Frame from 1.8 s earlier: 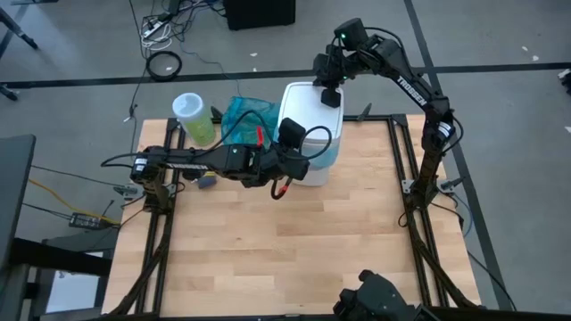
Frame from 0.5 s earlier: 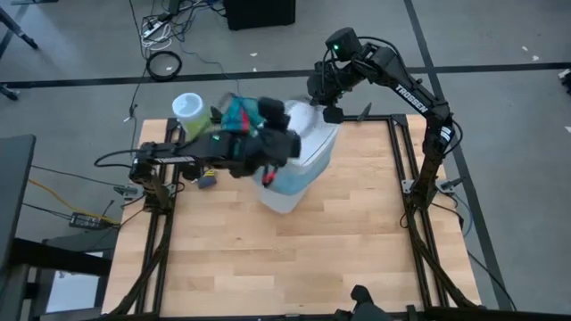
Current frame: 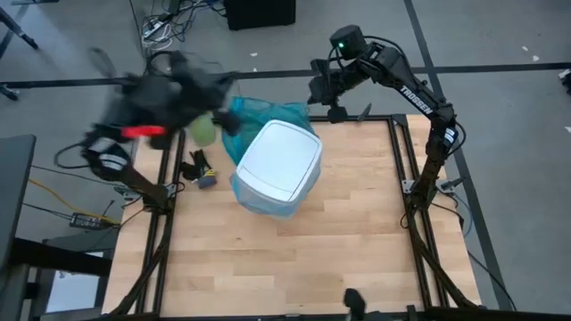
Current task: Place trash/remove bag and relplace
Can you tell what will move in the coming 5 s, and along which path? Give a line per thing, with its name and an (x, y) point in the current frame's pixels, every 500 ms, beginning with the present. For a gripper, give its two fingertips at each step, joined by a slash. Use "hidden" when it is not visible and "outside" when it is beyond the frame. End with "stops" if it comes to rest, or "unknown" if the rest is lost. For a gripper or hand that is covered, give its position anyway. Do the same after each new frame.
white plastic trash bin: (277, 169) (277, 169) (277, 169) (277, 169) (284, 172) (293, 175) (302, 177) (309, 179) (314, 183) (318, 186) (324, 188)
white bin lid: (279, 161) (279, 161) (279, 161) (279, 161) (287, 164) (296, 167) (305, 168) (313, 170) (317, 175) (320, 180) (327, 177)
light blue bag with trash: (276, 171) (276, 171) (276, 171) (276, 171) (283, 173) (292, 176) (301, 177) (309, 179) (312, 183) (316, 187) (322, 187)
robot's left gripper: (241, 72)/(242, 73) (228, 123)/(229, 124) (233, 131)/(233, 133) (221, 124)/(222, 125) (253, 162)/(254, 163) (274, 167)/(275, 168) (277, 159)/(278, 160) (283, 164)/(283, 165) (288, 170)/(288, 170) stops
robot's right gripper: (304, 99)/(304, 99) (288, 104)/(288, 104) (296, 117)/(298, 109) (296, 99)/(300, 88) (292, 111)/(296, 100) (297, 122)/(303, 112) (322, 139)/(329, 130) (321, 139)/(329, 133) (324, 141)/(333, 136) (330, 144)/(337, 140) (329, 141)/(330, 141)

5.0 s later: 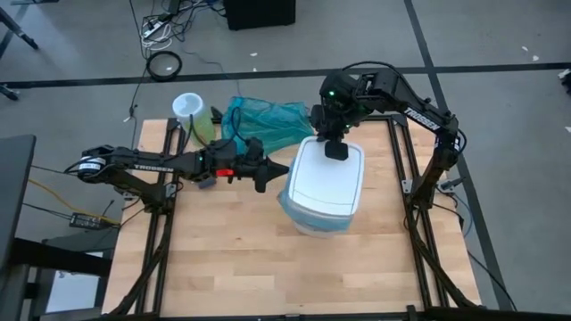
white plastic trash bin: (324, 188) (327, 189) (327, 189) (326, 189) (326, 188) (330, 185) (329, 186) (328, 192) (325, 196) (312, 191) (312, 191)
white bin lid: (327, 177) (331, 182) (331, 182) (331, 182) (330, 180) (334, 177) (334, 178) (332, 181) (327, 177) (319, 163) (357, 89)
robot's left gripper: (291, 170)/(291, 171) (291, 164)/(291, 165) (290, 162)/(291, 163) (290, 161)/(291, 162) (290, 159)/(290, 160) (290, 159)/(290, 159) (289, 153)/(289, 154) (307, 172)/(307, 173) (306, 161)/(307, 161) (304, 138)/(303, 138) (290, 104)/(290, 104)
robot's right gripper: (329, 141)/(330, 141) (318, 127)/(318, 127) (330, 135)/(333, 131) (324, 139)/(332, 131) (324, 150)/(332, 143) (323, 146)/(324, 145) (315, 138)/(316, 137) (303, 135)/(304, 135) (300, 130)/(300, 129) (301, 117)/(301, 116) (354, 33)/(355, 32)

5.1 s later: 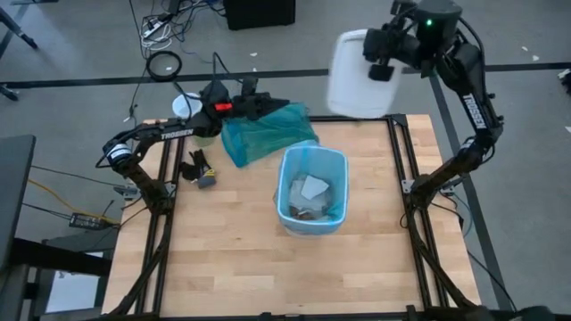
white bin lid: (364, 74) (368, 125) (361, 147) (360, 148) (355, 138) (353, 162) (333, 140) (326, 134) (318, 129) (316, 131) (317, 136)
robot's left gripper: (289, 102)/(289, 102) (267, 70)/(267, 70) (265, 70)/(265, 70) (268, 79)/(268, 79) (262, 74)/(262, 74) (264, 84)/(264, 85) (282, 91)/(282, 91) (305, 113)/(304, 114) (313, 126)/(313, 126) (306, 131)/(306, 131) (300, 137)/(300, 137)
robot's right gripper: (370, 28)/(371, 27) (365, 83)/(366, 82) (356, 114)/(357, 113) (356, 114)/(365, 110) (353, 100)/(366, 96) (349, 128)/(360, 128) (343, 108)/(353, 111) (340, 104)/(349, 107) (333, 100)/(341, 103) (326, 102)/(334, 105) (322, 105)/(328, 108)

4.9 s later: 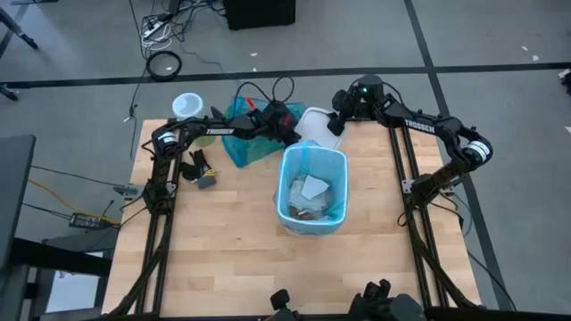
robot's left gripper: (300, 137)/(300, 137) (300, 137)/(300, 137) (302, 138)/(302, 138) (299, 138)/(299, 138) (282, 89)/(282, 90) (257, 138)/(257, 138) (258, 180)/(259, 179) (268, 193)/(267, 192) (274, 198)/(274, 197) (281, 202)/(280, 200) (279, 199)/(279, 198)
robot's right gripper: (323, 106)/(329, 108) (323, 97)/(328, 101) (324, 93)/(327, 101) (330, 94)/(333, 100) (329, 95)/(330, 98) (333, 90)/(335, 93) (333, 90)/(334, 93) (329, 93)/(330, 96) (325, 98)/(327, 100) stops

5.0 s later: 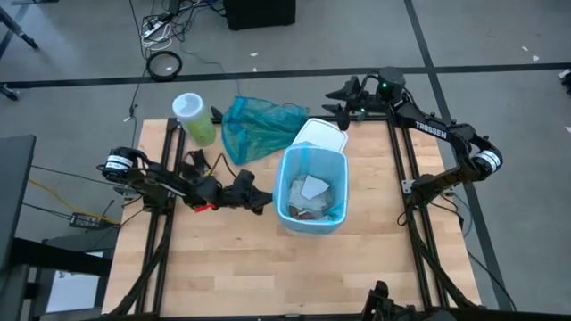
robot's left gripper: (279, 199)/(279, 198) (272, 198)/(272, 198) (276, 199)/(276, 199) (276, 190)/(276, 190) (279, 181)/(279, 181) (282, 177)/(282, 177) (281, 177)/(281, 177) (281, 178)/(281, 177) (282, 177)/(281, 177) (285, 169)/(284, 168) (286, 173)/(285, 172)
robot's right gripper: (325, 95)/(326, 97) (332, 87)/(332, 89) (334, 105)/(334, 105) (357, 162)/(358, 162) (344, 163)/(345, 168) (345, 169)/(343, 173) (345, 189)/(344, 194) (353, 170)/(347, 173) (378, 163)/(366, 162) (362, 185)/(354, 185) (352, 187)/(348, 189)

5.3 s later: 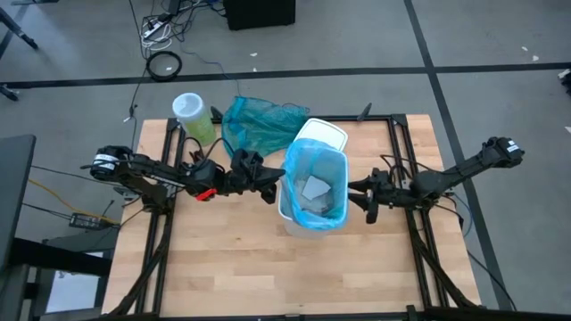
light blue bag with trash: (315, 185) (320, 182) (325, 180) (331, 177) (343, 165) (345, 142) (351, 123) (335, 104) (312, 84) (308, 63) (323, 51)
robot's left gripper: (286, 173)/(286, 173) (288, 173)/(288, 173) (289, 167)/(288, 167) (289, 143)/(288, 143) (302, 115)/(302, 115) (287, 66)/(287, 66) (301, 46)/(300, 46) (313, 13)/(312, 13) outside (304, 6)/(304, 5) (314, 34)/(314, 33)
robot's right gripper: (351, 184)/(348, 186) (351, 180)/(348, 182) (413, 160)/(399, 156) (417, 157)/(403, 152) (484, 155)/(470, 141) (494, 120)/(485, 108) (500, 80)/(500, 80) (468, 20)/(468, 20) outside outside outside

